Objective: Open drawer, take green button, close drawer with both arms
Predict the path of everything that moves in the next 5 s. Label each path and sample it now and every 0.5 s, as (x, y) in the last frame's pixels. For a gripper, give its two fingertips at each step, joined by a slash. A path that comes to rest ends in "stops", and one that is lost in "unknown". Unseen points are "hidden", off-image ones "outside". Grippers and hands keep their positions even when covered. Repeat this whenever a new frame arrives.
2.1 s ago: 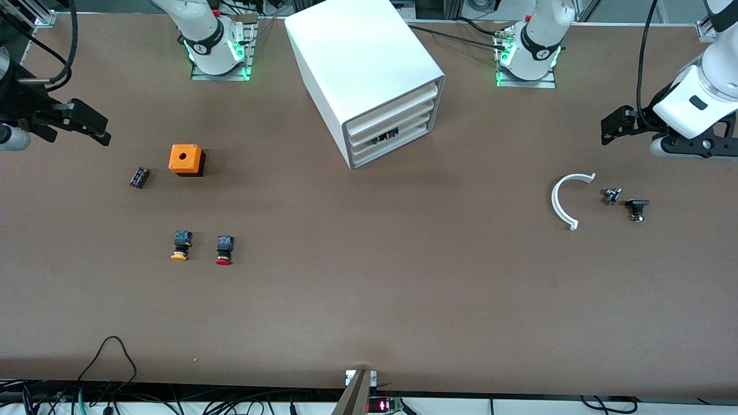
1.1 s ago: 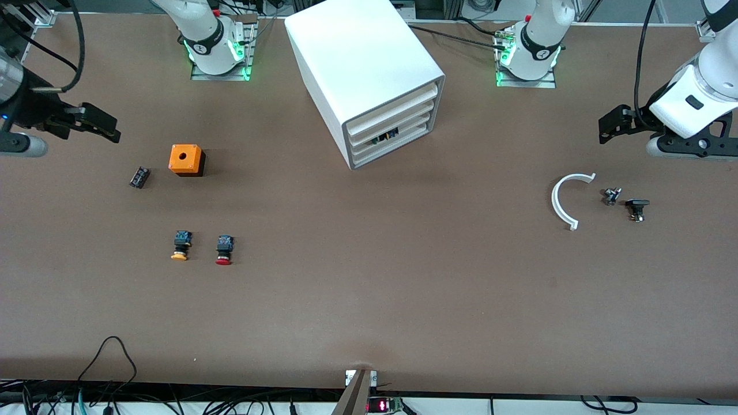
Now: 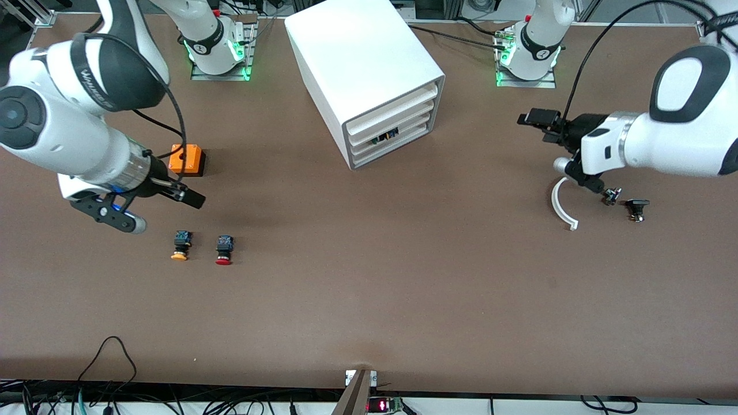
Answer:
white bottom drawer: (369, 111) (369, 111) (369, 111) (369, 111) (369, 111) (369, 111) (370, 112) (372, 116) (388, 140) (397, 154) (399, 157)
green push button: (385, 136) (385, 136) (385, 136) (385, 136) (385, 136) (385, 137) (385, 138) (387, 143) (403, 173) (412, 189) (414, 190)
robot's left gripper: (519, 120)/(542, 136) (481, 140)/(492, 158) (450, 142)/(454, 158) (436, 140)/(437, 155) (425, 128)/(425, 141) (412, 124)/(413, 134) (405, 124)/(405, 127) (408, 134)/(409, 136) (431, 169)/(432, 172) (439, 182)/(442, 188) (461, 178)/(475, 191)
robot's right gripper: (167, 187)/(201, 204) (210, 207)/(241, 229) (235, 215)/(262, 240) (261, 213)/(285, 241) (282, 215)/(303, 245) (300, 219)/(317, 250) (319, 227)/(332, 261) (340, 230)/(349, 266) (371, 222)/(379, 257) (399, 202)/(411, 232) (405, 192)/(418, 219)

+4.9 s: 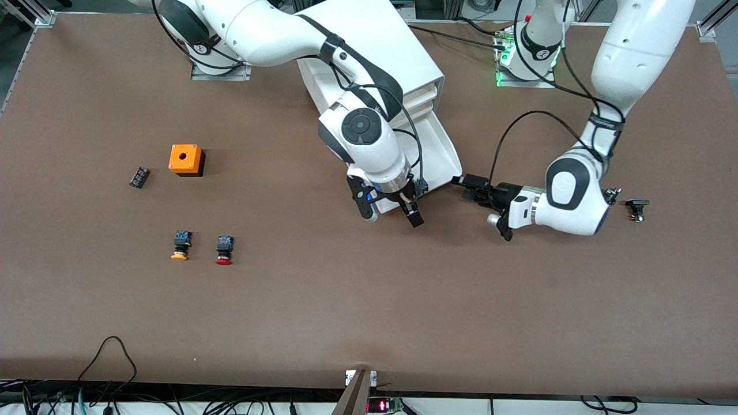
white bottom drawer: (399, 157) (399, 157) (401, 160) (401, 160) (401, 160) (401, 160) (401, 160) (401, 160) (396, 152) (380, 127) (370, 113)
green push button: (414, 190) (414, 191) (419, 192) (420, 193) (397, 198) (341, 211) (304, 227) (270, 247) (258, 258) stops
robot's left gripper: (452, 181)/(461, 193) (490, 176)/(516, 186) (545, 185)/(584, 195) (562, 192)/(605, 201) (540, 207)/(579, 203) (497, 233)/(526, 220) (456, 217)/(480, 201) (431, 211)/(454, 198) (412, 198)/(438, 185) (396, 172)/(422, 160) (388, 159)/(415, 148)
robot's right gripper: (404, 194)/(418, 221) (408, 186)/(422, 212) (416, 188)/(423, 201) (420, 187)/(425, 196) (403, 192)/(410, 202) (334, 203)/(345, 210) (297, 219)/(310, 221) (263, 248)/(275, 247) (251, 260)/(262, 259) (253, 263)/(264, 262) (236, 264)/(266, 261)

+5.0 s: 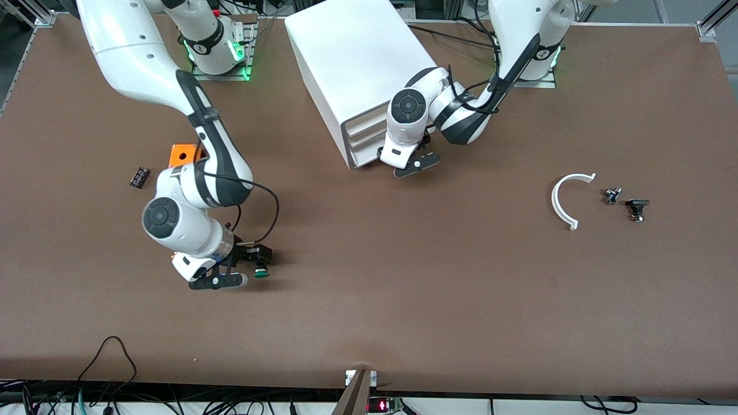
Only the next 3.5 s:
robot's left gripper: (388, 159)/(415, 148) (382, 150)/(409, 140) (385, 150)/(412, 139) (415, 169)/(446, 161) (470, 188)/(507, 188) (521, 186)/(562, 190) (578, 170)/(626, 180) (608, 163)/(656, 170)
robot's right gripper: (236, 264)/(266, 261) (192, 257)/(226, 256) (139, 236)/(177, 234) (97, 197)/(140, 198) (68, 156)/(116, 159) (51, 140)/(102, 141) (45, 132)/(97, 133) (46, 132)/(98, 133)

